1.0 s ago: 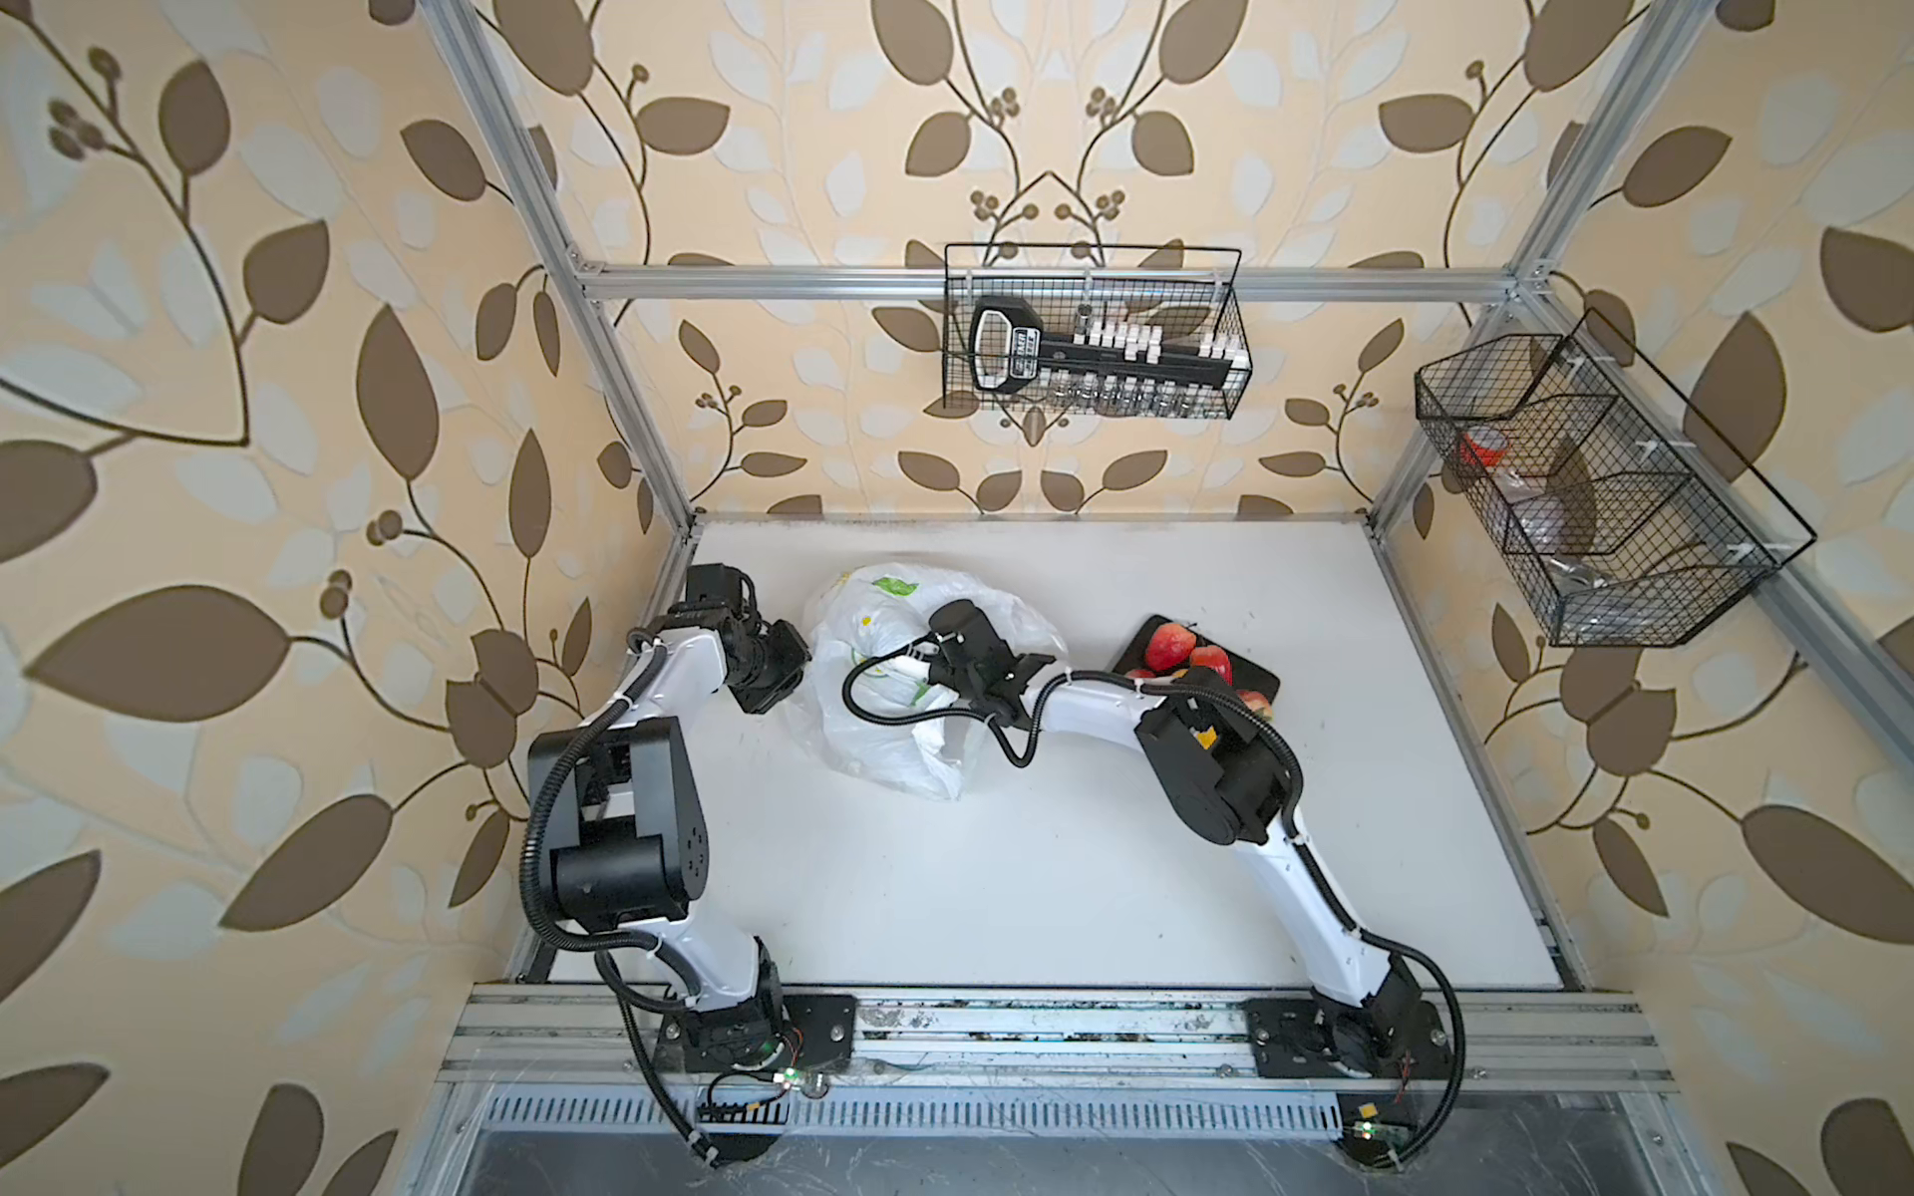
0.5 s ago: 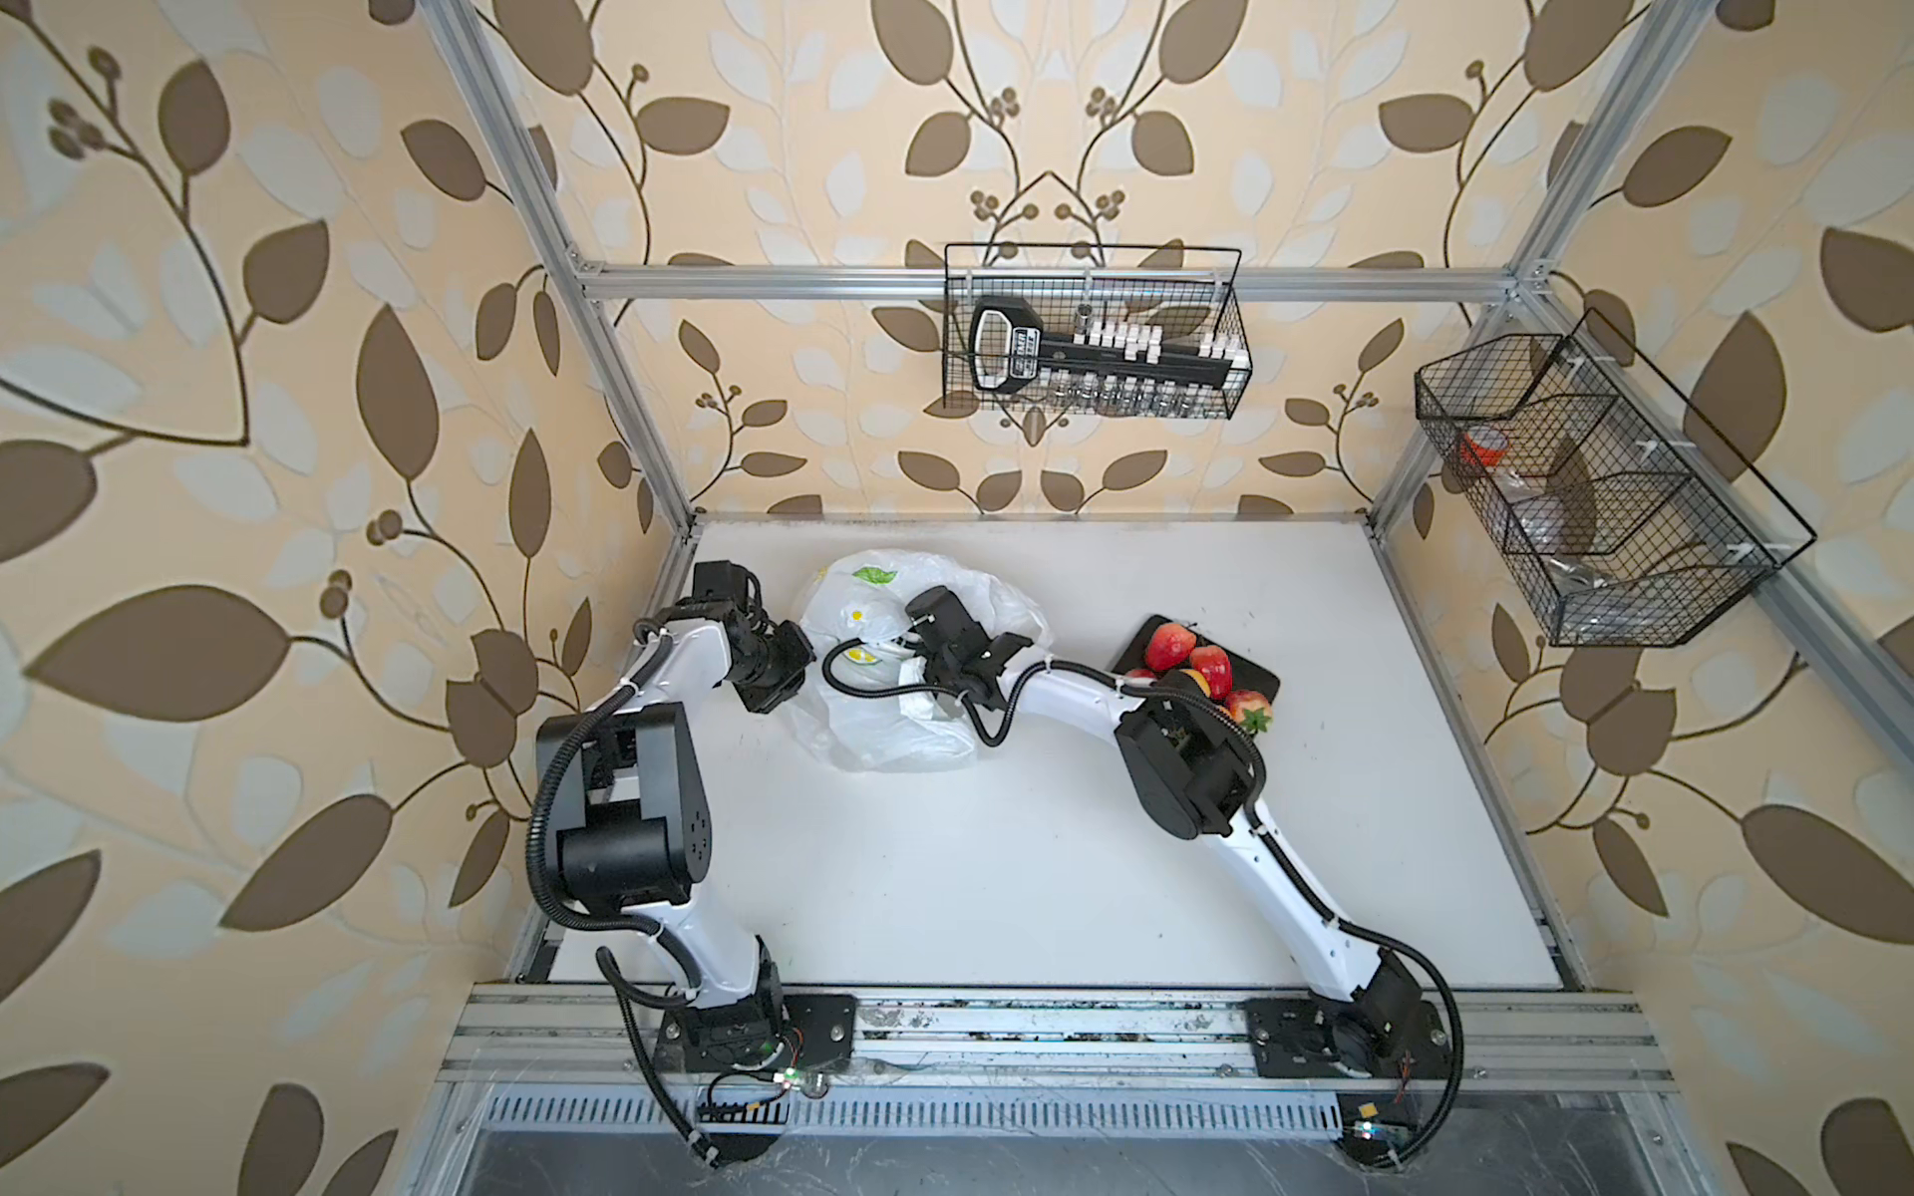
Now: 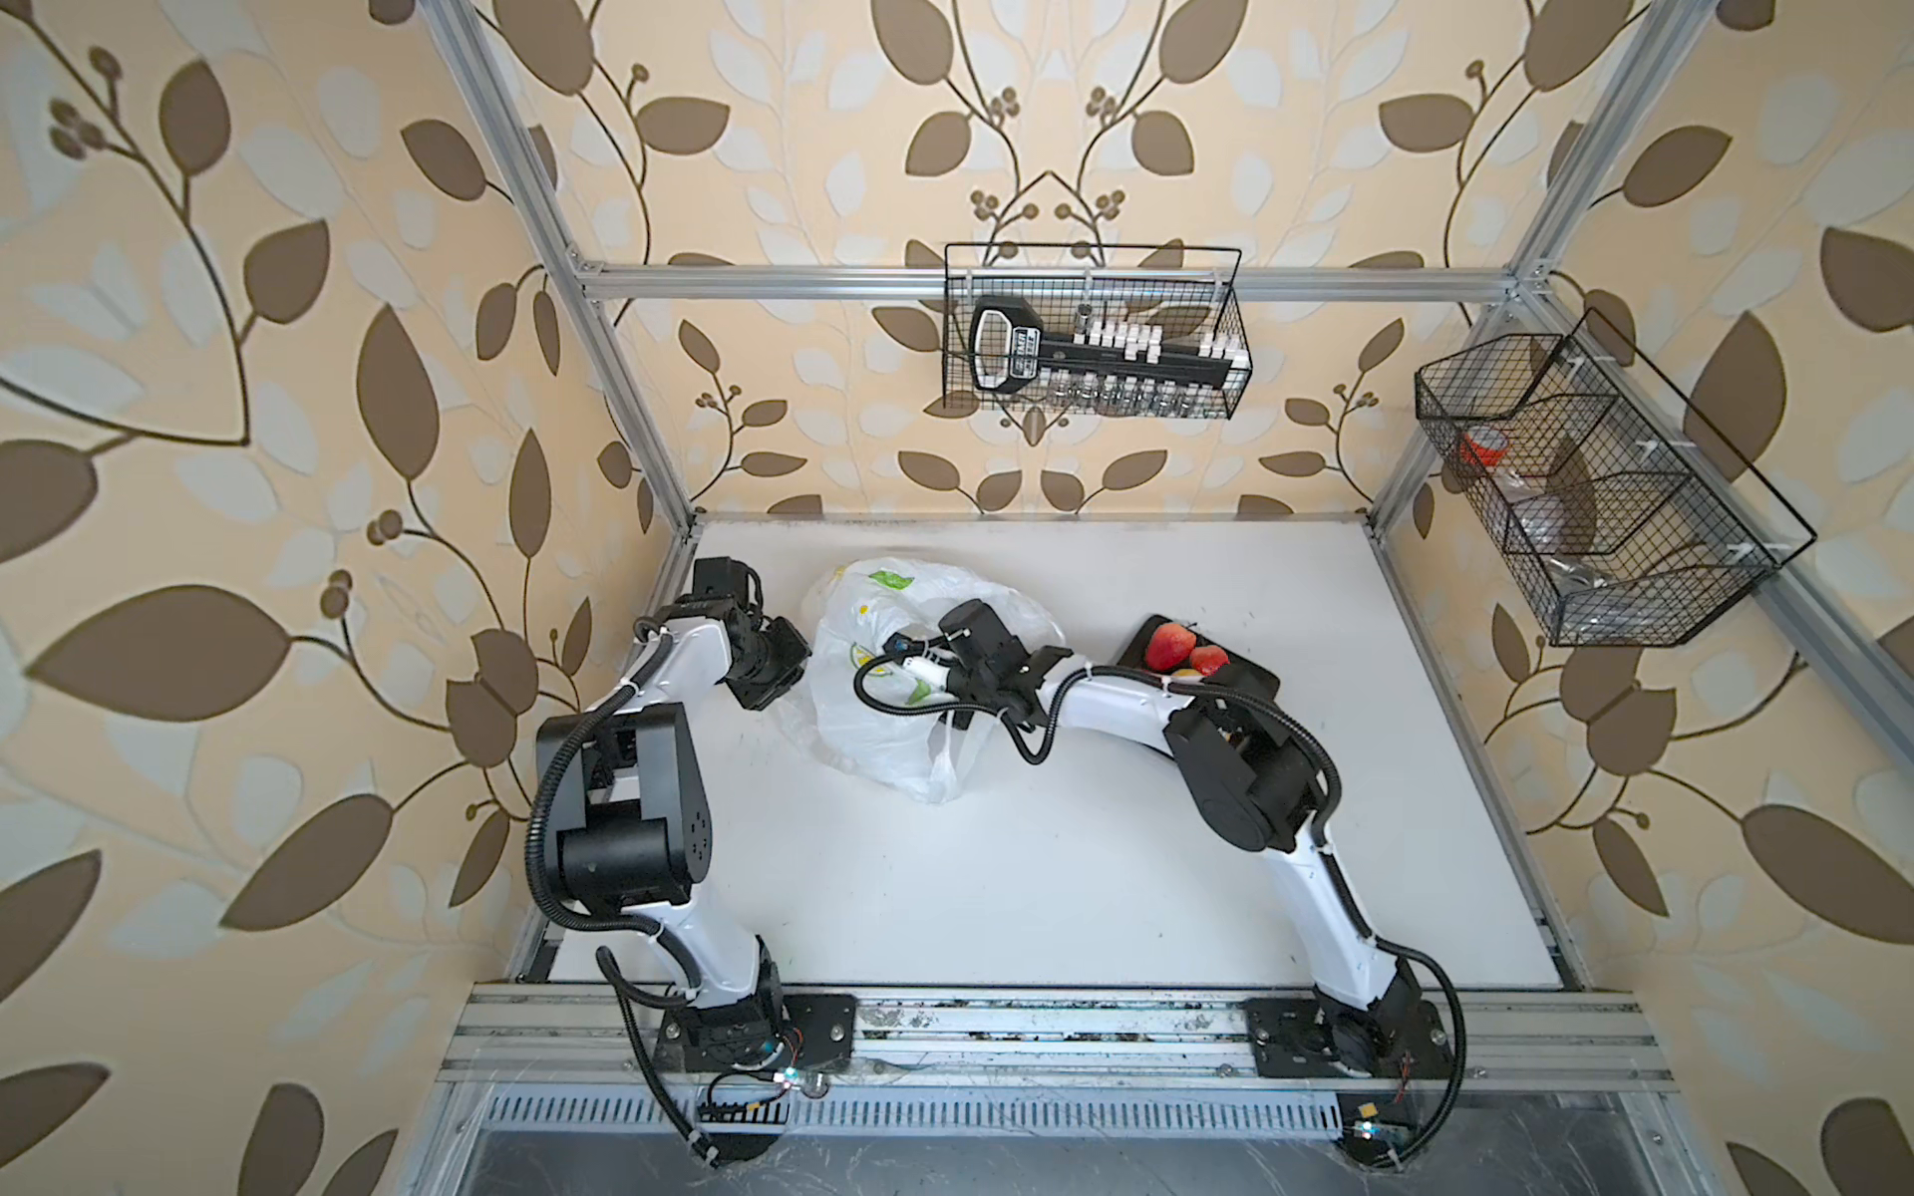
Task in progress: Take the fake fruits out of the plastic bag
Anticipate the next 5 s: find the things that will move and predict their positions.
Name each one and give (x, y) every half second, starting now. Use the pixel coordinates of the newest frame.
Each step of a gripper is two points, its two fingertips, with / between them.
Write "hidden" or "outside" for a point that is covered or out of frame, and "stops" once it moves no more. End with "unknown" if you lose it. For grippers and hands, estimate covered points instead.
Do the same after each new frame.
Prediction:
small peach-colored fake fruit with green leaves: hidden (954, 691) (1018, 713) (1096, 714) (1124, 699) (1139, 691) stops
robot's left gripper: (803, 675)/(805, 674) (789, 655)/(790, 654) (785, 640)/(786, 639) (785, 641)/(786, 639) (801, 661)/(803, 660) (795, 670)/(814, 651) (756, 645)/(812, 600) (684, 724)/(754, 680) (727, 717)/(799, 694) (772, 708)/(841, 700) (771, 705)/(841, 697)
robot's right gripper: (913, 702)/(926, 671) (945, 716)/(961, 685) (1005, 756)/(1024, 724) (1124, 700)/(1155, 686) (1203, 685)/(1236, 690) (1192, 670)/(1235, 678) (1219, 636)/(1282, 646) (1311, 699)/(1387, 729) (1290, 680)/(1364, 703) (1268, 681)/(1339, 694) (1267, 681)/(1339, 694)

